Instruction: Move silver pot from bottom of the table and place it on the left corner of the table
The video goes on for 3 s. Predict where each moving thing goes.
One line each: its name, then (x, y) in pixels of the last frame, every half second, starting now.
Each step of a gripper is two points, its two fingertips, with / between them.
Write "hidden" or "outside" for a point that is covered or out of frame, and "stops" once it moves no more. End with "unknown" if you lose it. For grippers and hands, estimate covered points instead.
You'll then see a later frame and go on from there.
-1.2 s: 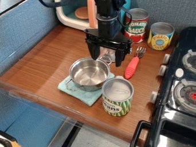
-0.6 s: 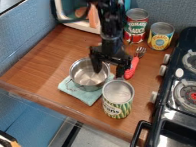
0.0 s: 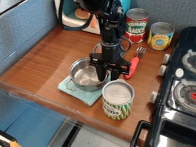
silver pot: (90, 74) (86, 71) (76, 60) (67, 50) (57, 39) (57, 40) (57, 41)
black robot gripper: (101, 81)/(113, 82) (100, 77)/(105, 80) (89, 64)/(95, 67) (79, 52)/(84, 54) (69, 39)/(73, 41) (65, 33)/(75, 35) (62, 29)/(76, 32)

